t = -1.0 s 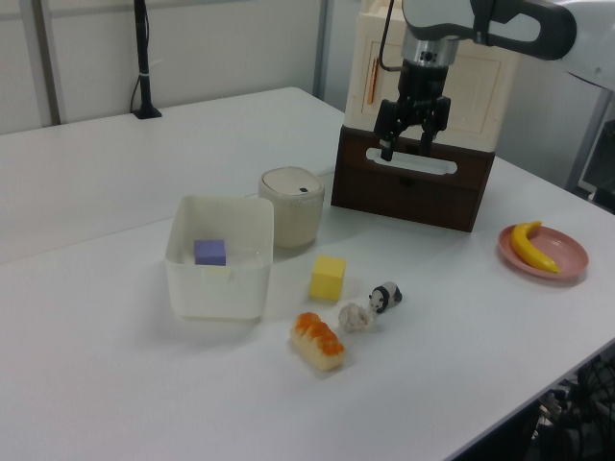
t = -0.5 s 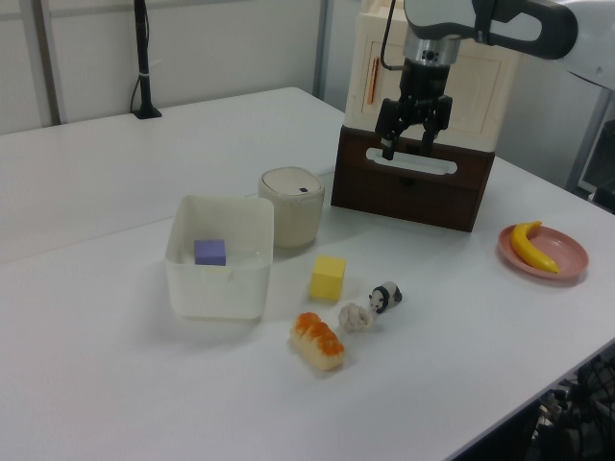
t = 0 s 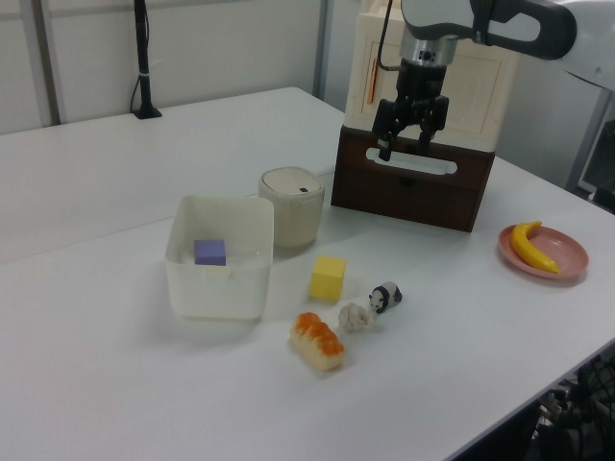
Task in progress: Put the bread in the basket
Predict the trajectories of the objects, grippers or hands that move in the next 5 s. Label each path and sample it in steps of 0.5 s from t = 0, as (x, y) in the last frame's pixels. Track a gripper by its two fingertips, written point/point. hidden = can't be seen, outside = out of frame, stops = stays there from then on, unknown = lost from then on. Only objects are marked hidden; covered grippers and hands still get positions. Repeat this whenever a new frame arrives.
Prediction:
bread roll with orange top: (317, 341) (317, 341) (317, 341) (317, 341) (317, 341) (316, 335) (298, 290) (273, 233) (261, 219) (250, 241) (246, 256)
gripper: (420, 154)/(386, 160) (393, 182)/(359, 191) (362, 230)/(326, 243) (342, 287)/(304, 304) (330, 332)/(295, 354) (323, 340)/(309, 350) (306, 289)/(299, 293) (280, 234)/(269, 238) (267, 219)/(251, 220) (273, 213)/(231, 215) (283, 196)/(239, 199)

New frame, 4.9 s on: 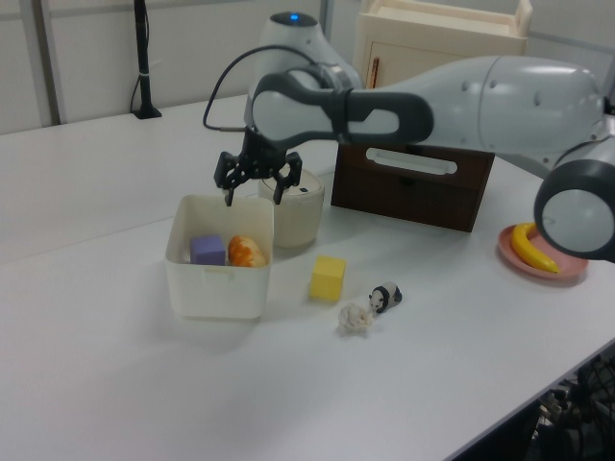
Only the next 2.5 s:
gripper: (276, 202)/(231, 203) (352, 163)/(310, 171) (423, 141)/(390, 149) (436, 139)/(404, 148) (437, 140)/(403, 148) (433, 135)/(396, 141)

